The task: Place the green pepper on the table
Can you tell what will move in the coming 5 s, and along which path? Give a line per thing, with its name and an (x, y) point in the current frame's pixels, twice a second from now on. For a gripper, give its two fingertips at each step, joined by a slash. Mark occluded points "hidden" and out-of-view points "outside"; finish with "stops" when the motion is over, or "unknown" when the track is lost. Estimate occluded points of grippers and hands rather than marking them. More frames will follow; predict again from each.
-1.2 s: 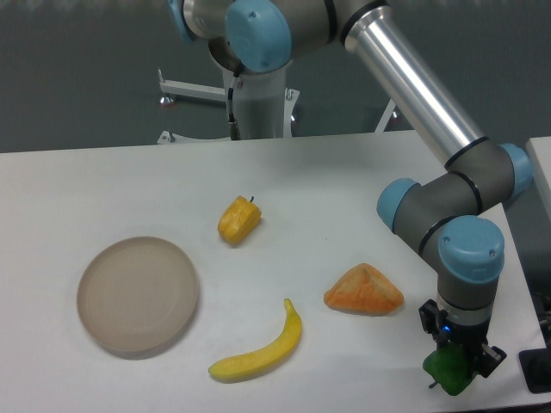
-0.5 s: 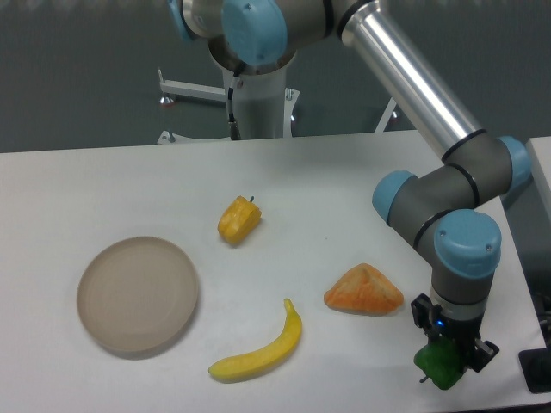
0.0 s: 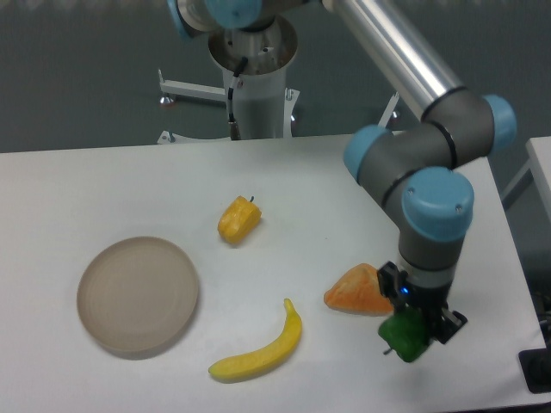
green bell pepper: (405, 336) (380, 282) (374, 236) (365, 214) (350, 212) (336, 210) (326, 212) (321, 215) stops
gripper: (428, 338)/(403, 317) (389, 285)/(369, 262) (393, 237)/(379, 213) (380, 218)/(367, 196) (360, 216)/(347, 196) (348, 217)/(335, 197) (338, 220)/(325, 200) (334, 223)/(320, 203) stops

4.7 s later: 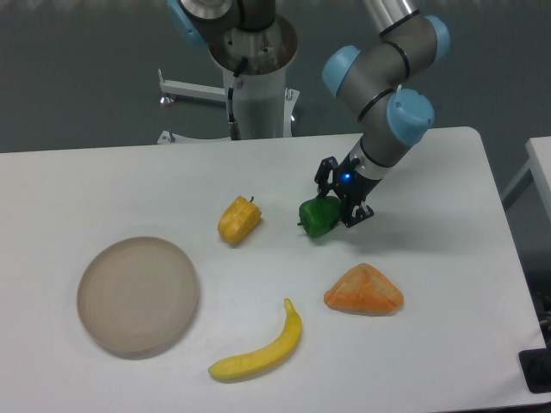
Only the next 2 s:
gripper: (333, 224)/(319, 203) (336, 226)/(318, 200) (343, 229)/(319, 196) (376, 230)/(346, 196) (418, 228)/(386, 196)

